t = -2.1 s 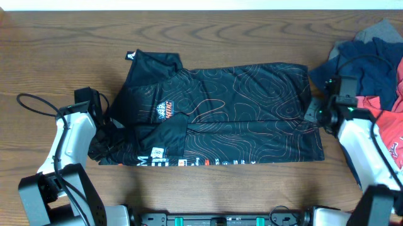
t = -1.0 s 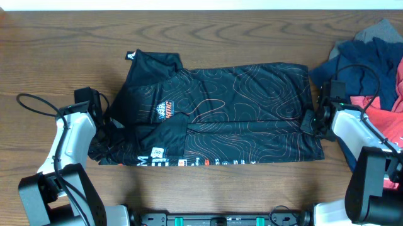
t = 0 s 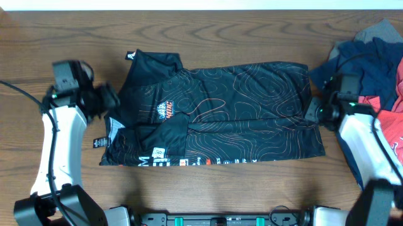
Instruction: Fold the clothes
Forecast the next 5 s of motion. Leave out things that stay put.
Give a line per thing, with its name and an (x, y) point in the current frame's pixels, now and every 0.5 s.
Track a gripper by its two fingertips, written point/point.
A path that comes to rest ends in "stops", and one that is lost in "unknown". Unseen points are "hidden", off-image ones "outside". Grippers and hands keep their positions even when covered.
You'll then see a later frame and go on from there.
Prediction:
robot's left gripper: (98, 107)/(117, 96) (120, 56)/(141, 52) (125, 57)/(145, 53) (147, 59)/(151, 58) (146, 60)/(149, 58) (142, 59)/(151, 56) (139, 58)/(156, 53) (151, 61)/(158, 59) (156, 64)/(157, 63) (152, 72)/(152, 72) (152, 74)/(152, 74)
robot's right gripper: (307, 109)/(323, 116) (303, 111)/(324, 118) (302, 112)/(323, 120) (299, 109)/(322, 116) (300, 72)/(320, 77) (293, 70)/(311, 74) (291, 73)/(311, 78) (290, 74)/(311, 80) (291, 74)/(312, 79) (294, 65)/(315, 70) (289, 66)/(308, 69)

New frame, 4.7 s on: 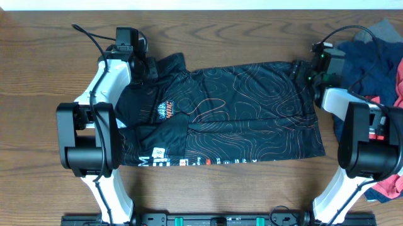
black patterned T-shirt: (213, 114) (213, 114) (213, 116) (212, 126) (210, 137) (210, 138) (210, 139) (210, 139) (211, 137) stops
robot's left gripper: (152, 74)/(152, 74) (152, 75)/(152, 74) (148, 77)/(149, 77) (134, 107)/(134, 107) (123, 129)/(124, 129) (118, 152)/(129, 147) (124, 139)/(138, 133) (127, 138)/(141, 132) stops
robot's right gripper: (293, 63)/(314, 67) (293, 66)/(306, 68) (304, 70)/(304, 70) (316, 97)/(317, 97) (323, 125)/(323, 125) (316, 131)/(336, 136) (304, 136)/(328, 141) (296, 138)/(321, 143) (299, 134)/(322, 138) (301, 132)/(329, 137) (303, 130)/(320, 132)

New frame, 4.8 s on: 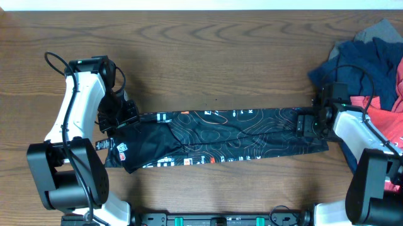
black patterned T-shirt: (212, 137) (215, 136) (217, 136) (218, 136) (217, 136) (211, 136) (205, 137) (199, 137) (195, 137) (191, 138) (188, 138)
robot's right gripper: (301, 131)/(328, 135) (309, 130)/(313, 130) (308, 126)/(333, 129) (314, 126)/(339, 132) (318, 125)/(330, 128) (323, 128)/(323, 128) (305, 121)/(305, 121) (260, 123)/(260, 123) (233, 125)/(233, 125) (218, 128)/(222, 127) (213, 131)/(229, 124)

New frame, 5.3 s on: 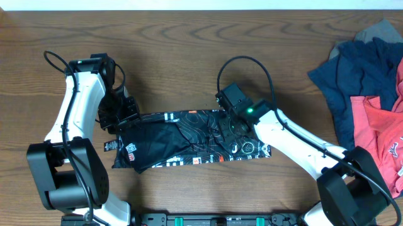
robot's left gripper: (128, 133)/(141, 127) (128, 133)/(141, 127) (128, 133)/(141, 127) (128, 133)/(141, 127) (128, 133)/(141, 127) (128, 133)/(141, 127) (125, 134)/(139, 129) (108, 131)/(128, 125) (115, 146)/(135, 143) (123, 138)/(137, 135) (130, 129)/(135, 128)
robot's right gripper: (223, 132)/(238, 128) (223, 139)/(233, 136) (227, 139)/(229, 138) (226, 140)/(236, 137) (227, 141)/(233, 139) (221, 144)/(221, 144) (211, 155)/(222, 148) (250, 127)/(268, 124) (255, 127)/(274, 125) stops

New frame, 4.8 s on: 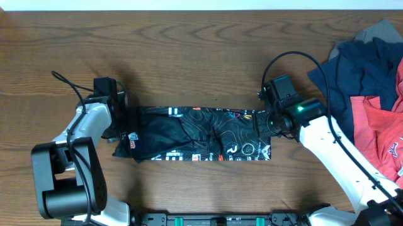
black patterned T-shirt: (194, 134) (192, 132) (164, 129) (175, 129) (188, 131) (191, 131) stops
robot's left gripper: (124, 131)/(136, 128) (132, 126)/(133, 125) (97, 115)/(98, 115) (138, 123)/(139, 122) (196, 117)/(197, 117) (210, 120)/(211, 120) (198, 116)/(218, 115) (147, 99)/(167, 94) (149, 110)/(168, 106) (149, 110)/(168, 106) (146, 116)/(161, 114)
robot's right gripper: (255, 127)/(274, 124) (255, 127)/(274, 125) (265, 124)/(284, 123) (272, 122)/(291, 122) (272, 123)/(292, 123) (272, 123)/(292, 124) (263, 122)/(283, 121) (217, 131)/(232, 121) (220, 118)/(220, 118) (232, 106)/(245, 105) (232, 128)/(242, 127)

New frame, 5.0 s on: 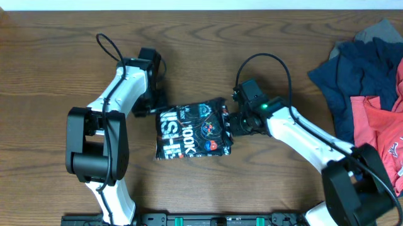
black patterned T-shirt: (193, 129) (186, 139) (186, 139) (189, 141) (191, 143) (170, 116) (106, 97) (90, 96) stops
robot's left gripper: (146, 116)/(161, 114) (129, 145)/(148, 142) (153, 98)/(178, 99) (177, 121)/(196, 120) (191, 125)/(192, 125) (166, 103)/(166, 103) (75, 88)/(76, 86) (56, 103)/(64, 79) (71, 68)/(96, 53) (63, 65)/(88, 52) (69, 68)/(86, 59)
robot's right gripper: (232, 128)/(242, 127) (235, 136)/(247, 135) (236, 137)/(248, 136) (237, 139)/(249, 137) (237, 139)/(250, 138) (240, 139)/(253, 137) (247, 137)/(260, 136) stops

